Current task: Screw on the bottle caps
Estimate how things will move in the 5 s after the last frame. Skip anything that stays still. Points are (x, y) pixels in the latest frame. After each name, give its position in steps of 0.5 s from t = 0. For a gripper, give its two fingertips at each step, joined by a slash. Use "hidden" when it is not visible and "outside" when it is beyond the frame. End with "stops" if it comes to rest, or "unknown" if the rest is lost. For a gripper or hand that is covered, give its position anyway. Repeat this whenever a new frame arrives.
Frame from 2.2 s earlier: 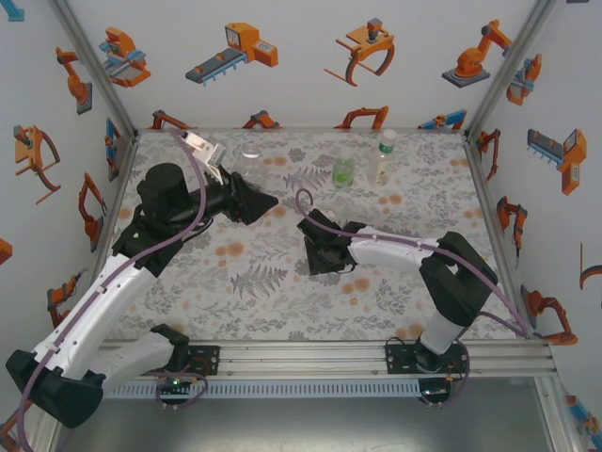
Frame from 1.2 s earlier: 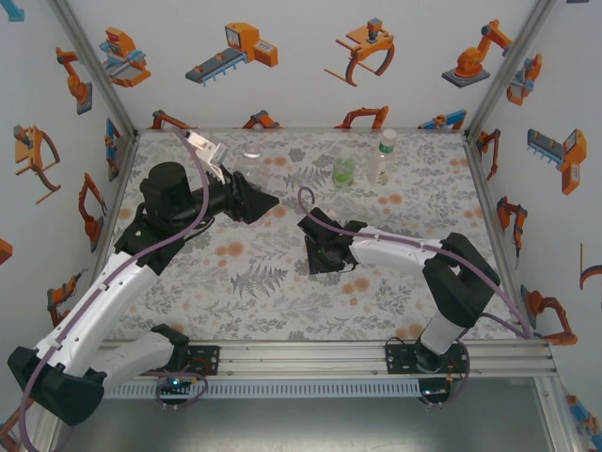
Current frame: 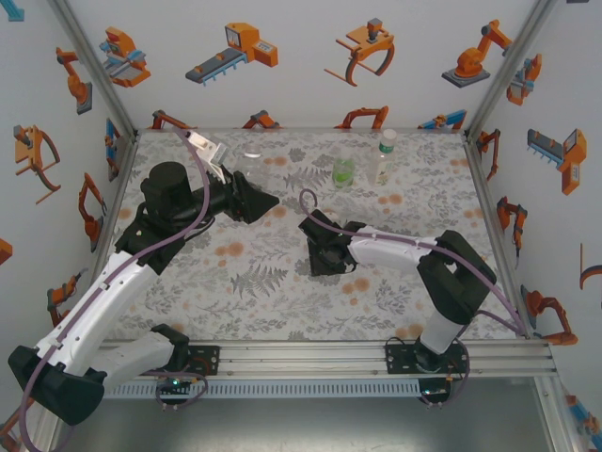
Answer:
robot's right gripper: (313, 260)/(325, 259) (317, 256)/(332, 255) (320, 259)/(334, 258) (320, 259)/(334, 258) (320, 256)/(332, 255) (321, 260)/(333, 259) (322, 260)/(335, 260) (324, 255)/(338, 255) stops

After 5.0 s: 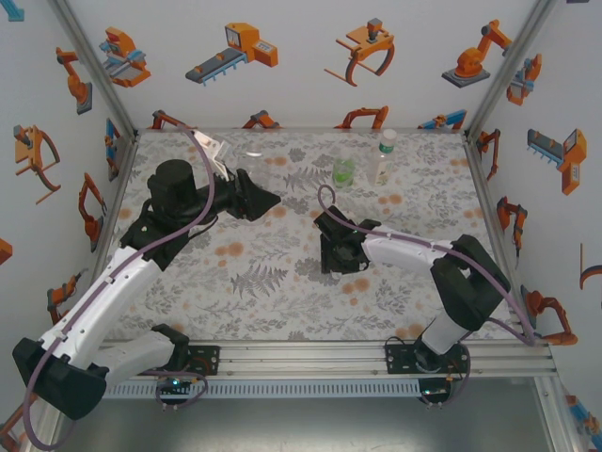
robot's right gripper: (325, 257)/(340, 258) (330, 259)/(337, 259) (318, 252)/(323, 255) (328, 253)/(337, 259) (330, 246)/(341, 250) (313, 252)/(326, 253) (316, 260)/(330, 259) stops

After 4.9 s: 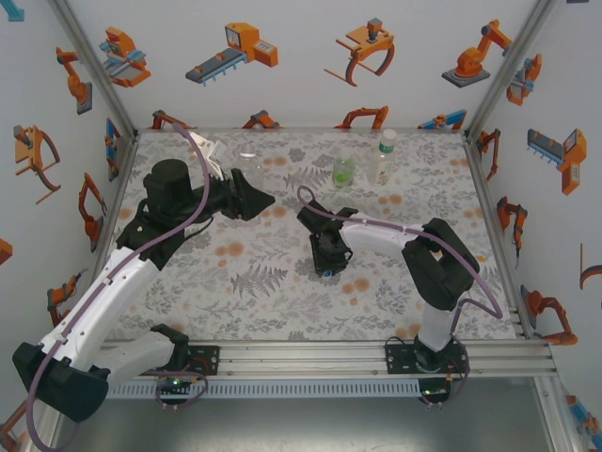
clear plastic bottle: (250, 186) (253, 191) (253, 212) (252, 230) (253, 238) (253, 245) (254, 246) (253, 248) (254, 247) stops
blue and white bottle cap: (326, 272) hidden hidden hidden hidden (286, 237) (285, 240) (285, 244) (285, 242) (286, 240) (287, 237)
robot's left gripper: (254, 176)/(267, 181) (256, 180)/(270, 188) (259, 200)/(270, 217) (263, 225)/(267, 249) (266, 238)/(268, 262) (267, 237)/(269, 262) (269, 239)/(270, 263) (268, 244)/(268, 268) (267, 241)/(268, 265) (266, 238)/(268, 260) (269, 236)/(271, 259)
robot's right gripper: (318, 261)/(329, 260) (314, 251)/(325, 249) (302, 225)/(312, 221) (292, 219)/(297, 208) (284, 233)/(284, 218) (280, 238)/(280, 223) (279, 240)/(278, 225) (277, 247)/(276, 232) (274, 230)/(279, 222) (282, 218)/(290, 224) (287, 215)/(295, 223)

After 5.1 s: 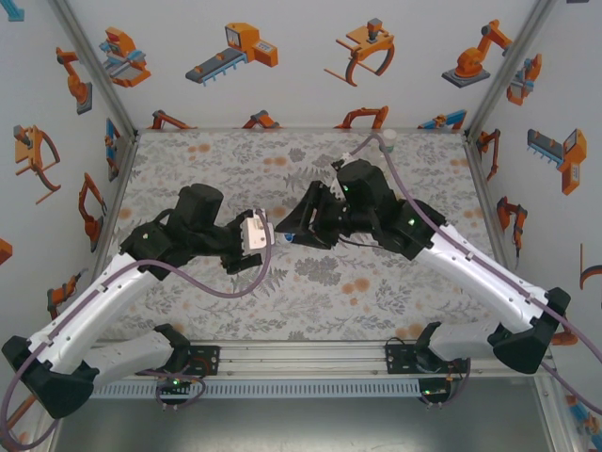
blue and white bottle cap: (288, 236) (291, 234) (292, 236) (293, 237) (292, 238) (291, 238) (291, 238) (295, 235) (297, 236) (299, 239) (299, 240)
robot's left gripper: (270, 234)/(272, 258) (276, 234)/(277, 257) (280, 240)/(280, 262) (280, 240)/(280, 263) (281, 239)/(281, 262) (279, 240)/(279, 263) (275, 239)/(277, 260) (280, 237)/(282, 258) (283, 239)/(284, 261) (284, 242)/(284, 264) (285, 243)/(285, 266)
robot's right gripper: (285, 212)/(298, 222) (292, 201)/(314, 208) (288, 233)/(295, 211) (289, 246)/(287, 220) (285, 243)/(283, 224) (282, 233)/(285, 221) (292, 216)/(299, 220) (289, 207)/(306, 213) (297, 226)/(309, 203) (294, 253)/(293, 228) (291, 249)/(289, 230)

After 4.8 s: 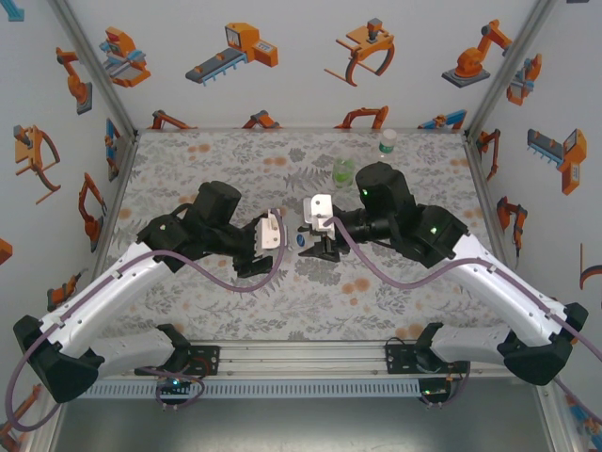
blue and white bottle cap: (299, 240) (299, 241) (299, 236) (304, 234) (308, 232) (307, 234) (304, 236) (303, 235) (302, 234) (301, 232) (302, 228)
robot's left gripper: (284, 243)/(285, 265) (285, 244)/(285, 267) (284, 239)/(285, 261) (287, 240)/(289, 261) (293, 236)/(295, 258) (293, 237)/(294, 259) (292, 242)/(292, 264) (292, 242)/(292, 265) (291, 242)/(290, 265) (286, 235)/(288, 257) (280, 233)/(284, 254)
robot's right gripper: (292, 251)/(290, 229) (289, 246)/(289, 231) (292, 223)/(298, 215) (310, 216)/(317, 223) (312, 198)/(331, 202) (306, 227)/(315, 205) (297, 242)/(297, 221) (295, 241)/(294, 222) (293, 239)/(293, 224) (293, 214)/(299, 207) (301, 207)/(308, 214)

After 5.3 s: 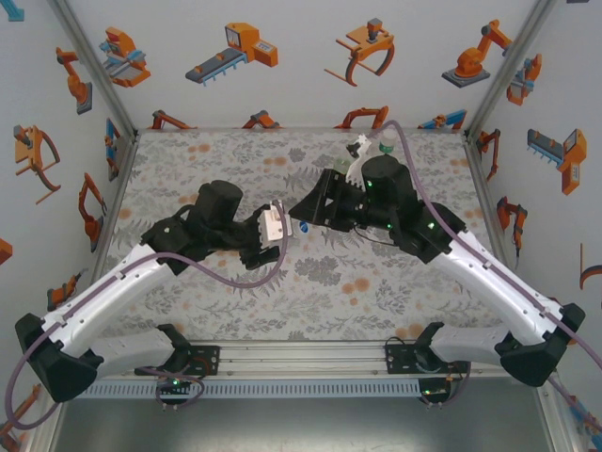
robot's right gripper: (298, 194)/(314, 199) (298, 222)/(308, 200) (295, 242)/(293, 215) (291, 237)/(288, 217) (290, 234)/(288, 219) (295, 209)/(302, 208) (304, 204)/(316, 212) (306, 210)/(318, 193) (296, 243)/(295, 219) (289, 238)/(287, 219) (288, 235)/(286, 220)

